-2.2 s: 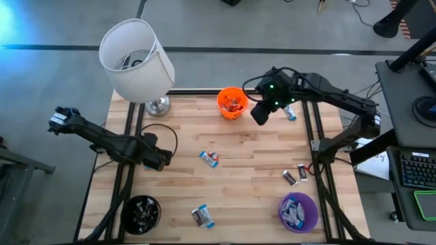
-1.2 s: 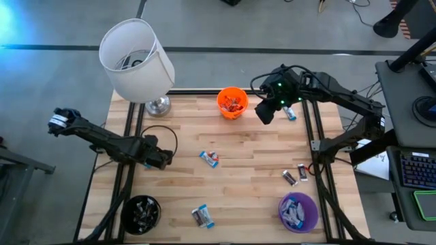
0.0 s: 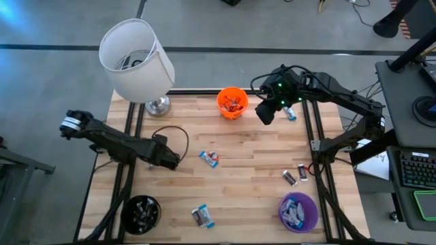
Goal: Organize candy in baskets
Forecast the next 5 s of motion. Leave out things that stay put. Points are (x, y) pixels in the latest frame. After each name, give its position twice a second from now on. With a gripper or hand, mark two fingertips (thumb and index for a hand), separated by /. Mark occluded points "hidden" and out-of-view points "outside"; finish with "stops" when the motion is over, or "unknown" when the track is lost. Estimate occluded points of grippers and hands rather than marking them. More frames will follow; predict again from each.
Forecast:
red wrapped candy: hidden hidden (200, 110) (216, 98) (226, 93) (233, 92) (235, 101) stops
robot's left gripper: (159, 154)/(161, 155) (182, 133)/(183, 134) (202, 113)/(203, 113) (215, 104)/(216, 105) (224, 96)/(225, 97) (229, 94)/(230, 95) (229, 90)/(232, 92) (206, 93)/(209, 97) (187, 106)/(190, 109) (185, 109)/(188, 113) (187, 118)/(190, 121)
robot's right gripper: (256, 110)/(258, 108) (257, 111)/(259, 109) (260, 112)/(261, 110) (258, 112)/(260, 109) (254, 107)/(256, 104) (255, 107)/(257, 105) (261, 111)/(263, 109) (278, 118)/(280, 115) (276, 125)/(278, 123) (252, 137)/(253, 135) (245, 137)/(246, 134)

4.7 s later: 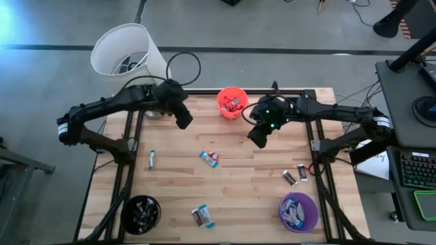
human hand: outside outside outside outside (100, 32)/(107, 34) (85, 100)/(94, 99) (69, 168)/(80, 163) outside outside outside outside
robot's left gripper: (186, 108)/(189, 112) (187, 128)/(188, 132) (167, 151)/(169, 156) (159, 156)/(160, 161) (156, 161)/(157, 166) stops
robot's right gripper: (248, 137)/(249, 134) (242, 137)/(243, 135) (236, 145)/(238, 143) (221, 150)/(222, 148) (219, 160)/(220, 158) (219, 166)/(220, 161) (214, 163)/(215, 157) (212, 155)/(214, 149) (213, 157)/(214, 151) (214, 154)/(214, 153) (215, 139)/(215, 137)

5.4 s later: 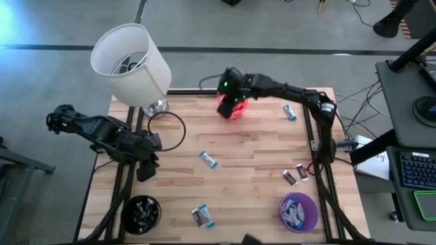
robot's left gripper: (158, 161)/(159, 166) (158, 161)/(159, 166) (158, 161)/(159, 166) (160, 163)/(161, 168) (173, 168)/(172, 174) (185, 174)/(183, 180) (201, 183)/(196, 191) (206, 198)/(202, 205) (207, 207)/(202, 214) (208, 211)/(203, 217) (207, 211)/(202, 216)
robot's right gripper: (223, 103)/(224, 102) (232, 94)/(234, 92) (240, 100)/(244, 95) (259, 104)/(262, 101) (254, 117)/(257, 113) (252, 116)/(256, 113) (254, 117)/(257, 114) (262, 113)/(265, 110) (270, 109)/(273, 105) stops

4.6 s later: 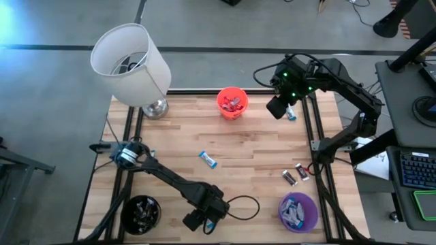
blue and white candy bar: (206, 216) (207, 216) (208, 215) (211, 205) (217, 180) (217, 156) (219, 147) (217, 147) (218, 145) stops
robot's left gripper: (208, 211)/(203, 217) (207, 211)/(203, 216) (201, 211)/(200, 213) (205, 202)/(204, 204) (211, 180)/(210, 182) (210, 153)/(210, 155) (211, 146)/(210, 148) (211, 145)/(210, 147) (210, 143)/(210, 145) (213, 142)/(213, 144) (215, 142)/(215, 144)
robot's right gripper: (270, 109)/(273, 105) (270, 109)/(273, 105) (270, 109)/(273, 105) (271, 109)/(274, 105) (273, 119)/(275, 115) (258, 138)/(261, 131) (230, 151)/(231, 144) (218, 154)/(219, 148) (219, 153)/(220, 146) (217, 150)/(219, 144) (215, 147)/(217, 143)

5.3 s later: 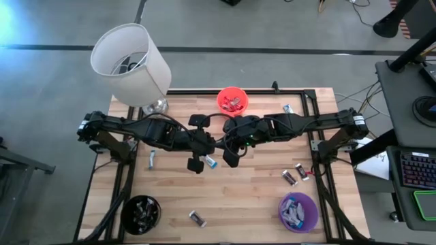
blue and white candy bar: (219, 143) (220, 143) (221, 144) hidden hidden hidden (290, 206) stops
robot's left gripper: (215, 142)/(215, 144) (215, 139)/(215, 143) (209, 134)/(208, 142) (200, 134)/(199, 141) (200, 133)/(199, 140) (202, 133)/(202, 140) (198, 133)/(197, 140) (195, 133)/(194, 140) (195, 132)/(195, 139) (195, 128)/(195, 135) (195, 127)/(195, 135)
robot's right gripper: (216, 145)/(217, 144) (217, 145)/(218, 144) (232, 148)/(232, 147) (272, 182)/(272, 181) (297, 203)/(297, 202) (301, 208)/(303, 205) (292, 190)/(298, 186) (293, 172)/(300, 169) (297, 168)/(303, 166) (295, 170)/(302, 169) (291, 173)/(298, 173)

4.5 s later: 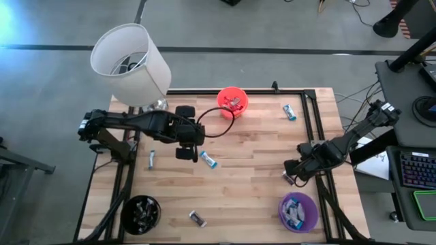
dark brown candy bar: (290, 178) hidden hidden hidden hidden hidden (252, 165) (243, 163) (235, 160) stops
robot's left gripper: (195, 128)/(195, 135) (195, 127)/(195, 135) (195, 127)/(195, 135) (195, 127)/(194, 135) (194, 127)/(193, 135) (193, 127)/(192, 135) (193, 146)/(192, 153) (221, 162)/(219, 170) (229, 153)/(229, 160) (231, 153)/(231, 160) (232, 155)/(232, 158)
robot's right gripper: (295, 170)/(302, 169) (291, 173)/(298, 173) (288, 178)/(294, 176) (285, 179)/(291, 178) (287, 179)/(288, 179) (274, 176)/(274, 176) (254, 167)/(254, 167) (239, 162)/(240, 162) (232, 162)/(232, 161) stops

